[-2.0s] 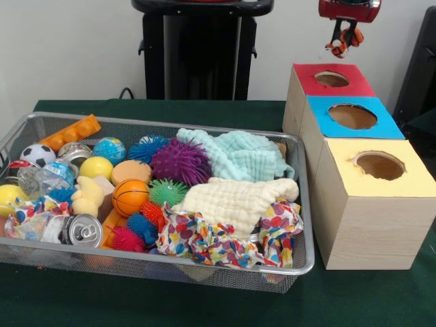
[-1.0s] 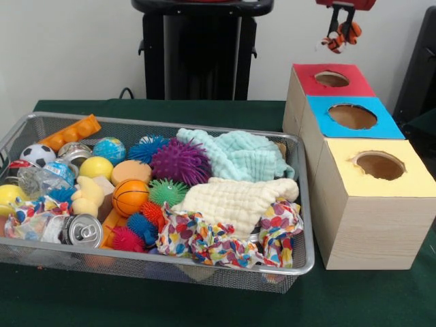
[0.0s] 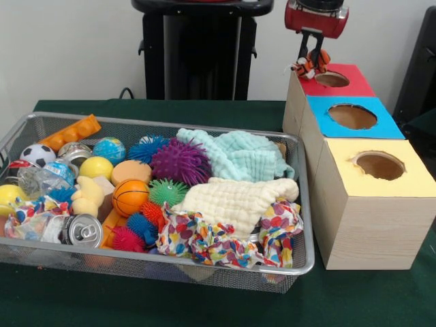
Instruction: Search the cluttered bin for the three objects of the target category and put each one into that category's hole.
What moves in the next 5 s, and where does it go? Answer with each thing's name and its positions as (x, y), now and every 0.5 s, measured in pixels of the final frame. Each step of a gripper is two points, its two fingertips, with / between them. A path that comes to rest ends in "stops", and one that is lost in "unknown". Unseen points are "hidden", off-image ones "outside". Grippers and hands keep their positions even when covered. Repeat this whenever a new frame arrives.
orange tiger plush toy: (312, 64) (326, 58) (328, 57) (331, 58) (335, 59) (335, 66) (337, 72) (339, 74) stops
gripper: (304, 67)/(303, 67) (320, 62)/(319, 61) (324, 60)/(323, 60) (324, 60)/(323, 60) (332, 62)/(331, 61) (331, 66)/(330, 66) (331, 80)/(325, 79) (341, 85)/(319, 81) (341, 84)/(320, 81) (345, 82)/(323, 78) (346, 82)/(323, 78)

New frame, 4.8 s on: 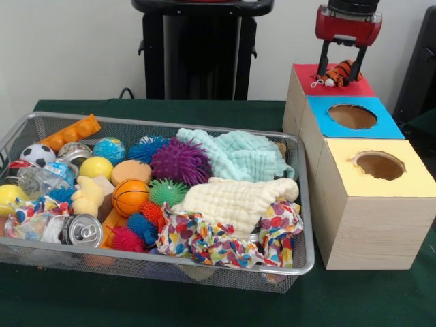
orange tiger plush toy: (340, 74) (339, 76) (339, 75) (348, 72) (346, 72) (344, 72) (340, 73) (331, 78) hidden hidden hidden
gripper: (347, 80)/(324, 77) (339, 91)/(317, 87) (343, 94)/(320, 90) (368, 85)/(345, 83) (363, 89)/(341, 86) (361, 91)/(338, 88) (357, 83)/(335, 79) (349, 69)/(327, 63) (343, 68)/(319, 62) (312, 72)/(286, 64) (242, 77)/(216, 66)

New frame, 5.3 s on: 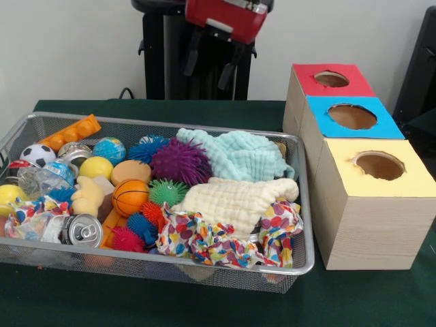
yellow duck plush toy: (87, 198) (87, 198) (87, 198) (87, 198) (87, 198) (87, 198) (87, 198) (87, 198) (87, 198) (91, 197) (96, 196)
gripper: (216, 83)/(189, 73) (175, 101)/(147, 90) (159, 118)/(130, 109) (154, 140)/(126, 132) (140, 152)/(112, 145) (119, 152)/(91, 143) (105, 164)/(77, 155) (97, 183)/(68, 176) (93, 199)/(64, 192) (98, 209)/(70, 203) (108, 210)/(82, 204)

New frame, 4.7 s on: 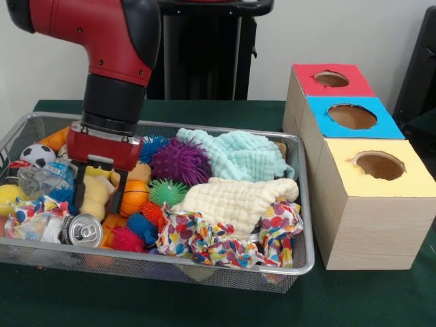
yellow duck plush toy: (93, 197) (98, 196) (97, 196) (95, 196) (92, 196) (94, 195) (112, 189) (146, 174) (158, 155) (160, 126) (180, 116)
small orange basketball: (132, 198) (134, 195) (136, 191) (137, 188) (134, 189) (134, 193) (145, 194) (166, 188) (168, 180) (139, 189) (131, 193)
gripper: (104, 211)/(76, 205) (108, 209)/(81, 203) (106, 203)/(79, 196) (102, 201)/(77, 194) (94, 205)/(73, 198) (92, 205)/(75, 199) (102, 201)/(98, 200) (136, 186)/(135, 186) (147, 169)/(147, 169) (151, 131)/(151, 131) (179, 114)/(179, 114)

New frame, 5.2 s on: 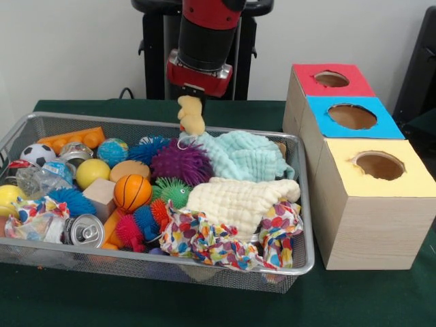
yellow duck plush toy: (191, 115) (213, 112) (237, 91) (265, 72) (288, 59) (308, 44) (328, 41) (341, 43) (343, 43) (341, 47) (341, 54)
gripper: (188, 120)/(188, 119) (211, 121)/(211, 121) (237, 94)/(237, 94) (269, 76)/(268, 76) (293, 59)/(292, 59) (314, 42)/(314, 42) (334, 42)/(334, 42) (347, 45)/(347, 45) (348, 45)/(348, 45) (342, 48)/(342, 48) (342, 56)/(342, 56)

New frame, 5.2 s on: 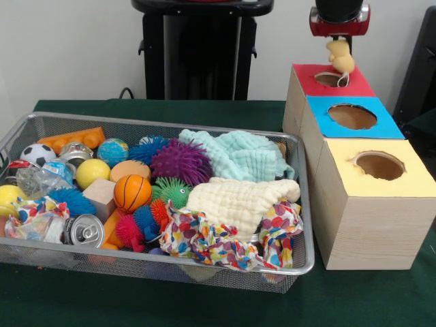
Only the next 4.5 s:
yellow duck plush toy: (341, 57) (341, 64) (340, 66) (339, 67) (338, 67) (335, 68) (334, 68) hidden hidden hidden
gripper: (342, 59)/(342, 59) (341, 71)/(341, 71) (340, 71)/(339, 71) (338, 72)/(338, 72) (337, 72)/(337, 72) (334, 72)/(334, 73) (336, 73)/(331, 73) (343, 74)/(322, 76) (339, 77)/(318, 78) (329, 78)/(308, 79)

